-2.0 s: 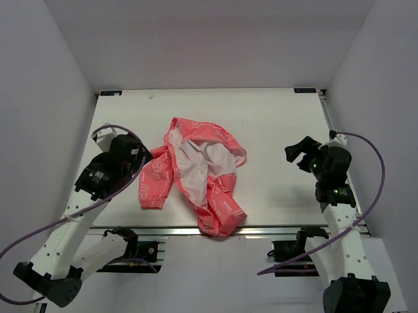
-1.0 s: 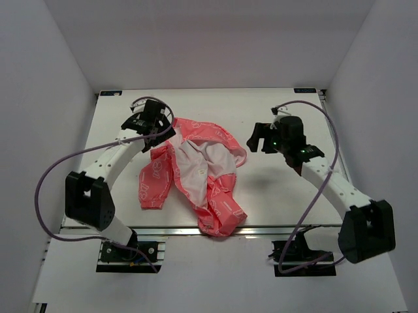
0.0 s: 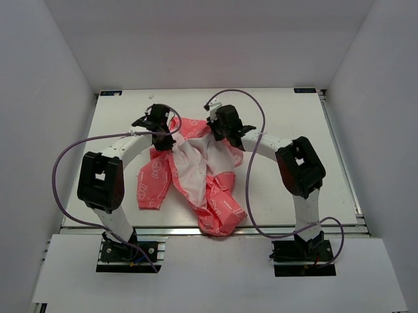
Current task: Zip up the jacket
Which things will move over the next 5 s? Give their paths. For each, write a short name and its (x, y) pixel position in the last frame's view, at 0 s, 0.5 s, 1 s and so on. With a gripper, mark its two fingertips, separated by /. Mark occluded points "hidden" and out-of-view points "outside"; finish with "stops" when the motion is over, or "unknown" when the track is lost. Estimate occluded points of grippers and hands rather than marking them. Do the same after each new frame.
pink hooded jacket: (195, 171) (202, 124) (200, 105) (202, 138) (208, 154) (209, 154) (208, 156) (207, 159) (204, 160) stops
robot's left gripper: (170, 148)/(170, 148) (160, 96)/(160, 96) (118, 58)/(118, 58) (150, 67)/(150, 67) (167, 124)/(186, 116) (182, 181)/(203, 177) (168, 182)/(187, 176) (169, 128)/(187, 125) (159, 109)/(178, 106) (155, 150)/(174, 143) (168, 155)/(169, 154)
robot's right gripper: (213, 131)/(214, 130) (234, 86)/(234, 86) (302, 44)/(302, 44) (266, 57)/(266, 57) (228, 124)/(247, 121) (221, 112)/(238, 107) (238, 148)/(255, 146) (198, 214)/(213, 204) (207, 178)/(224, 169) (230, 177)/(247, 170) (240, 174)/(240, 174)

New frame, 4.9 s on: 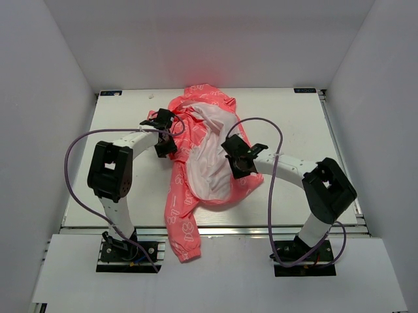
pink hooded jacket: (202, 160) (202, 160) (204, 159) (205, 158) (206, 158) (206, 158) (204, 153) (215, 154) (220, 155) (224, 157) (226, 158)
robot's left gripper: (166, 156)/(172, 154) (167, 157)/(167, 157) (163, 158)/(163, 158) (158, 160)/(158, 160) (151, 151)/(170, 144) (185, 190)/(205, 187) (168, 171)/(186, 163) (177, 134)/(194, 129) (174, 136)/(191, 132) (181, 150)/(200, 146) (181, 172)/(199, 169)
robot's right gripper: (239, 175)/(239, 175) (230, 173)/(242, 170) (242, 177)/(242, 177) (275, 154)/(275, 154) (255, 143)/(273, 146) (215, 122)/(231, 118) (224, 141)/(232, 139) (214, 183)/(226, 180) (224, 170)/(244, 166) (265, 165)/(284, 171) (271, 158)/(271, 158)

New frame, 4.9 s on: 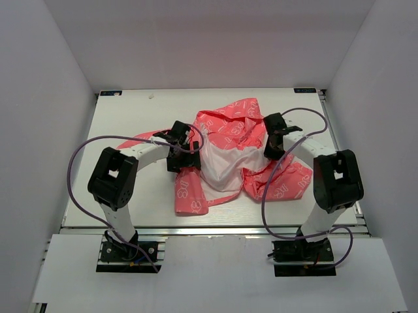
pink hooded jacket: (226, 158) (225, 158) (221, 158) (220, 159) (219, 159) (225, 152) (228, 149) (228, 149) (229, 147) (232, 144) (233, 145)
robot's left gripper: (181, 172)/(199, 169) (181, 172)/(200, 169) (179, 173)/(198, 170) (176, 175)/(195, 171) (176, 174)/(195, 170) (172, 173)/(191, 168) (179, 168)/(197, 163) (179, 155)/(198, 150) (189, 176)/(208, 172) (197, 157)/(215, 152) (196, 156)/(214, 151)
robot's right gripper: (271, 158)/(271, 158) (238, 156)/(238, 156) (216, 216)/(224, 203) (251, 200)/(271, 197) (268, 192)/(269, 192) (298, 161)/(298, 161) (265, 139)/(285, 138) (234, 166)/(252, 167) (236, 166)/(246, 168) (245, 160)/(245, 160) (241, 192)/(242, 192)

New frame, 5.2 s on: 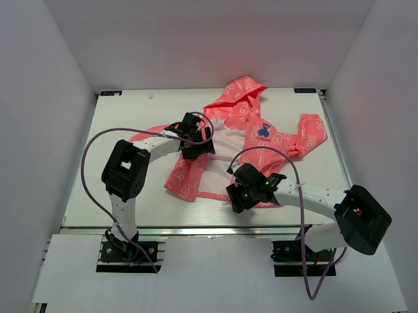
robot's left gripper: (196, 157)/(213, 152) (186, 164)/(204, 159) (175, 178)/(194, 172) (173, 184)/(192, 178) (179, 188)/(199, 186) (175, 197)/(191, 197) (175, 203)/(191, 204) (191, 204)/(191, 204) (193, 196)/(193, 196) (208, 180)/(208, 180) (211, 181)/(211, 181)
robot's right gripper: (233, 210)/(243, 204) (230, 203)/(244, 199) (230, 199)/(239, 199) (232, 198)/(232, 198) (235, 198)/(235, 198) (237, 198)/(237, 198) (239, 201)/(239, 201) (240, 203)/(240, 203) (235, 201)/(235, 201) (224, 194)/(224, 194) (223, 186)/(223, 186)

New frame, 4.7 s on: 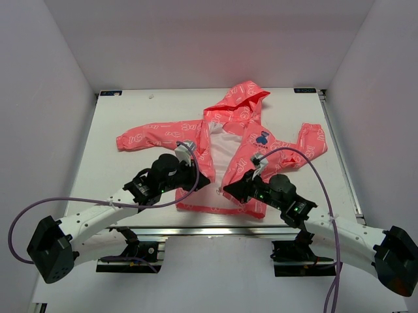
robot's left gripper: (210, 181)/(210, 181) (211, 180)/(211, 180) (212, 181)/(212, 181) (212, 182)/(212, 182) (212, 180)/(212, 180) (211, 180)/(211, 180) (211, 180)/(211, 180) (211, 183)/(211, 183) (210, 187)/(210, 187) (215, 195)/(215, 195) (204, 193)/(218, 201)
robot's right gripper: (224, 187)/(224, 187) (221, 186)/(221, 186) (221, 183)/(221, 183) (221, 182)/(221, 182) (221, 182)/(221, 182) (221, 182)/(221, 182) (221, 179)/(221, 179) (219, 177)/(219, 177) (218, 178)/(218, 178) (222, 179)/(222, 179) (223, 183)/(223, 183)

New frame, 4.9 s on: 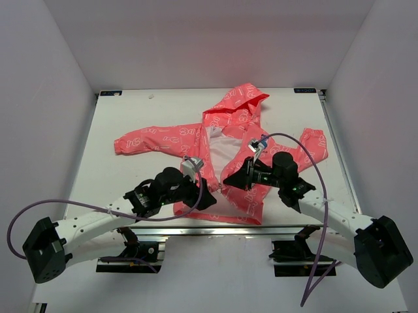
robot's left gripper: (205, 194)/(217, 200) (200, 188)/(216, 193) (209, 188)/(217, 190) (215, 189)/(217, 189) (214, 189)/(214, 189) (212, 187)/(212, 187) (216, 192)/(216, 192) stops
robot's right gripper: (223, 181)/(223, 181) (221, 184)/(221, 184) (220, 185)/(220, 185) (220, 184)/(220, 184) (219, 182)/(219, 182) (216, 177)/(216, 177) (220, 185)/(228, 180) (217, 203)/(225, 198) (212, 196)/(219, 192) (211, 196)/(216, 192) (211, 198)/(215, 195)

